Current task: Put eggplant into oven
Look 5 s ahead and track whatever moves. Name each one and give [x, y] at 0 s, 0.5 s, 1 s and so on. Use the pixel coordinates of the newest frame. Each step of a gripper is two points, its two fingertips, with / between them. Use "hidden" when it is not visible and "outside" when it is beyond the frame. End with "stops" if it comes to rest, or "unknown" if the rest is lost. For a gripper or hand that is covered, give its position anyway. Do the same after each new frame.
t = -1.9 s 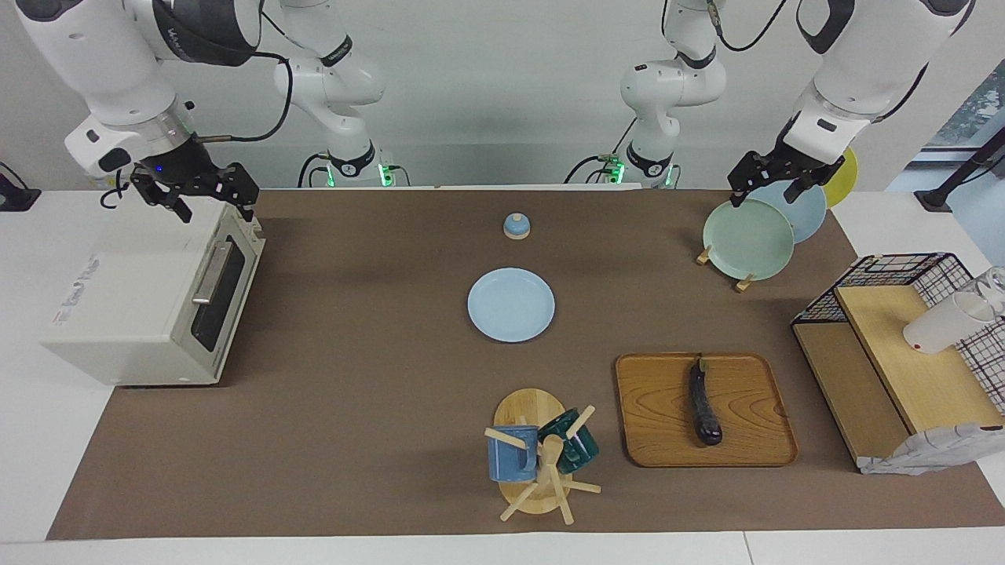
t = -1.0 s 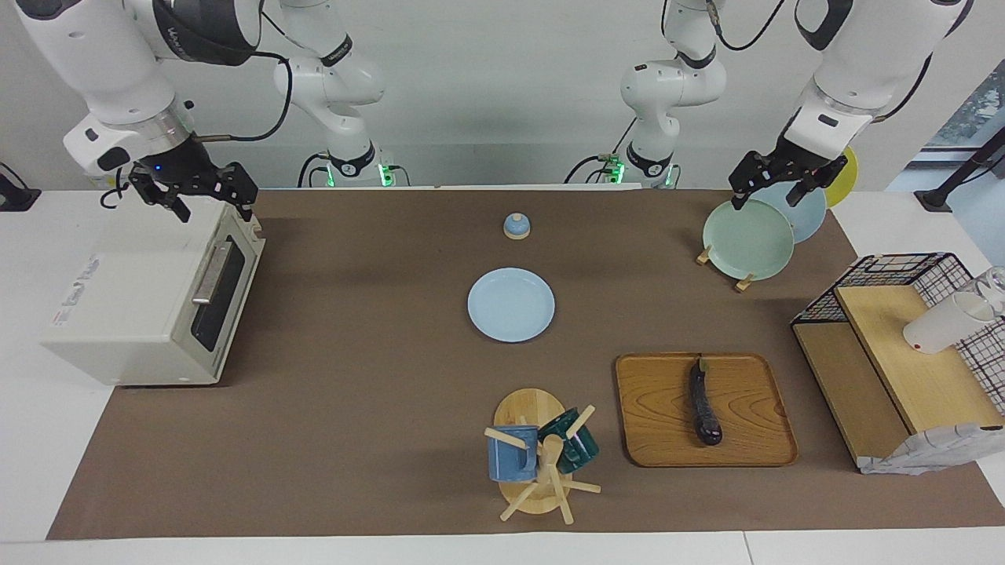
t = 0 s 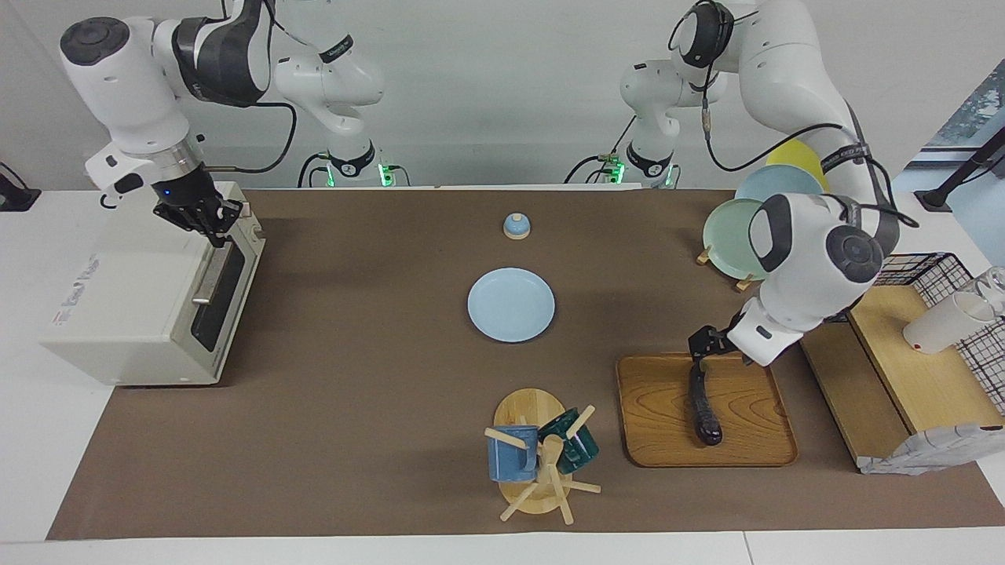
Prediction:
dark purple eggplant: [703, 405] [703, 405] [703, 405] [703, 405] [703, 405] [708, 399] [667, 330] [563, 302] [524, 295] [517, 297] [515, 305]
oven door with glass window: [221, 295] [221, 295] [221, 295] [221, 295] [224, 295] [234, 298] [250, 304] [267, 313] stops
robot's left gripper: [699, 359]/[746, 361] [691, 393]/[738, 397] [682, 396]/[728, 401] [679, 399]/[723, 404] [684, 400]/[716, 403] [695, 395]/[709, 397] [662, 325]/[677, 325] [551, 297]/[564, 298] [514, 295]/[526, 296] [506, 295]/[518, 297] [503, 298]/[526, 301]
robot's right gripper: [219, 244]/[219, 244] [221, 248]/[221, 248] [216, 253]/[216, 253] [217, 253]/[217, 253] [226, 256]/[226, 256] [262, 274]/[262, 274] [290, 292]/[291, 292] [312, 316]/[312, 316] [319, 326]/[319, 326] [319, 327]/[319, 327] [333, 319]/[346, 318]

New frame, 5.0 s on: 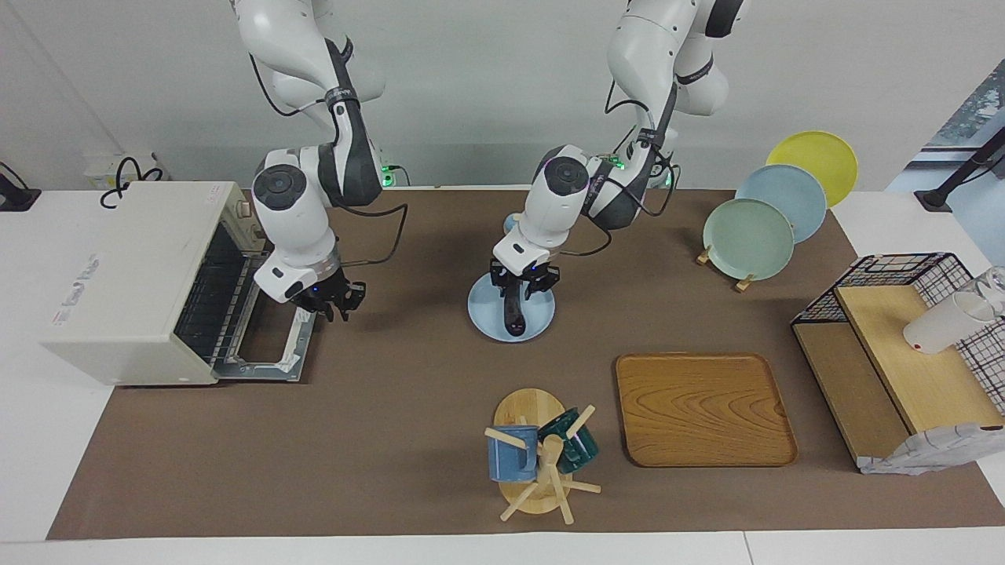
dark purple eggplant: [515, 304] [517, 306] [517, 306] [517, 306] [517, 306] [517, 306] [501, 305] [433, 307] [361, 307] [275, 291] [229, 298]
light blue plate: [510, 304] [510, 304] [510, 304] [510, 304] [510, 304] [511, 304] [495, 304] [427, 304] [357, 302] [272, 284] [228, 293]
robot's left gripper: [503, 297]/[523, 300] [575, 289]/[620, 291] [697, 267]/[745, 267] [719, 213]/[770, 212] [734, 217]/[785, 213] [748, 214]/[799, 208] [738, 219]/[789, 215] [737, 219]/[786, 215] [741, 214]/[791, 211] stops
robot's right gripper: [331, 320]/[344, 319] [363, 314]/[378, 312] [515, 271]/[536, 269] [565, 307]/[579, 305] [551, 301]/[567, 298] [543, 301]/[559, 298] [550, 297]/[551, 297] [519, 290]/[520, 290] [396, 296]/[397, 296] [317, 279]/[318, 279] [269, 288]/[271, 288]

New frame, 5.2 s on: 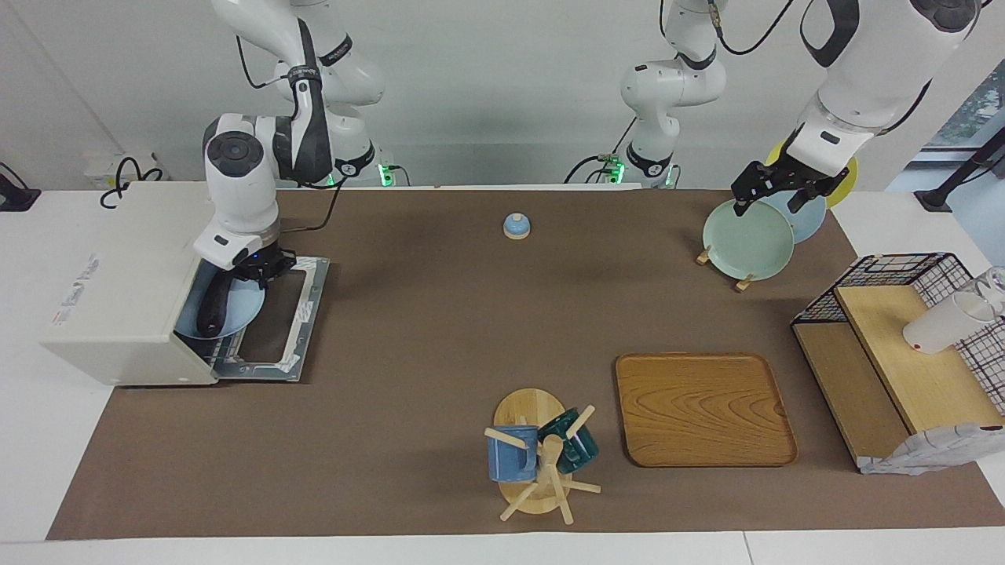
light blue plate: [215, 295] [214, 292] [220, 292] [222, 293] [223, 293] [223, 293] [223, 293] [200, 289] [183, 289] stops
oven door with glass window: [273, 317] [273, 317] [273, 317] [273, 317] [273, 317] [273, 317] [270, 315] [241, 300] [223, 295] stops
robot's right gripper: [262, 287]/[263, 287] [262, 285]/[263, 285] [261, 283]/[268, 283] [298, 285]/[299, 285] [338, 311]/[339, 311] [323, 317]/[324, 317] [318, 317]/[319, 317] [271, 293]/[272, 293] [222, 266]/[222, 266] [229, 218]/[236, 217] [214, 222]/[259, 215]

